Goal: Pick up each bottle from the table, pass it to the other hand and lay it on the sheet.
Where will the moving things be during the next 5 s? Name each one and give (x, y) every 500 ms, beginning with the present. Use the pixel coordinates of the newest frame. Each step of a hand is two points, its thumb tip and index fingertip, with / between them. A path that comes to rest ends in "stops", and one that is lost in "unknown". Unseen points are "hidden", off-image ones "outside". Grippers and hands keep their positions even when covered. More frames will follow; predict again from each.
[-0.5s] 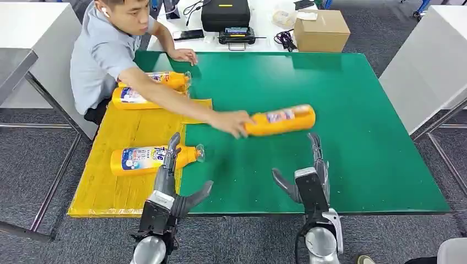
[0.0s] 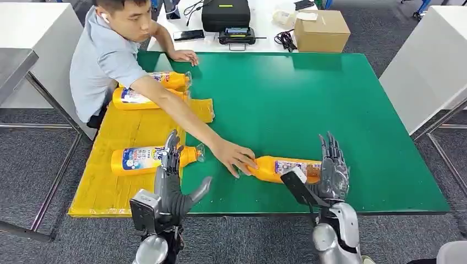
orange bottle: (285, 169) (285, 168) (285, 167) (285, 166) (286, 165) (289, 162) (283, 158) (262, 149) (238, 141) (220, 147) (206, 155)
orange bottle: (155, 159) (153, 143) (152, 127) (151, 112) stops
left robot hand: (211, 177)/(175, 131) (218, 185)/(186, 136) (226, 192)/(197, 141) (233, 200)/(208, 147) (235, 201)/(210, 147) (236, 203)/(213, 149) (231, 196)/(205, 146) (222, 185)/(195, 145) (224, 185)/(205, 151) (228, 182)/(203, 150) (224, 173)/(190, 149)
right robot hand: (290, 178)/(321, 135) (291, 179)/(317, 139) (293, 181)/(312, 143) (295, 182)/(308, 147) (296, 182)/(303, 148) (298, 180)/(305, 151) (293, 180)/(300, 151) (270, 176)/(277, 144) (243, 170)/(255, 138) (230, 176)/(239, 143) (220, 186)/(224, 150)
human hand (seated person's right) on the left: (255, 156)/(256, 168) (233, 122)/(236, 133) (211, 88)/(215, 97) (189, 53)/(195, 62) (189, 53)/(194, 59) stops

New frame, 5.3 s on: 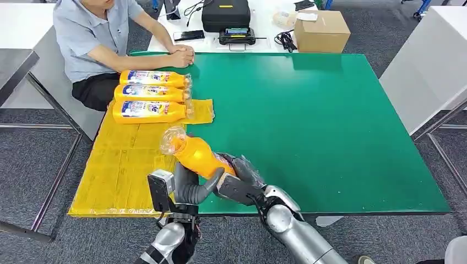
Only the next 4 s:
orange bottle: (202, 158) (201, 158) (198, 159) (194, 159) (184, 159) (164, 160) (155, 162) (148, 162) (148, 155)
left robot hand: (222, 169)/(185, 151) (219, 167)/(183, 151) (216, 166)/(178, 151) (210, 167)/(179, 149) (198, 175)/(194, 141) (182, 173)/(177, 141) (175, 174)/(170, 144) (169, 174)/(165, 144) (168, 168)/(167, 136)
right robot hand: (215, 190)/(219, 154) (213, 190)/(220, 154) (210, 193)/(216, 150) (211, 197)/(217, 149) (212, 200)/(222, 151) (212, 198)/(220, 150) (214, 194)/(224, 147) (216, 190)/(227, 145) (217, 189)/(230, 144)
second person's hand: outside outside outside outside outside outside outside (447, 167)/(432, 176) (436, 174)/(420, 182)

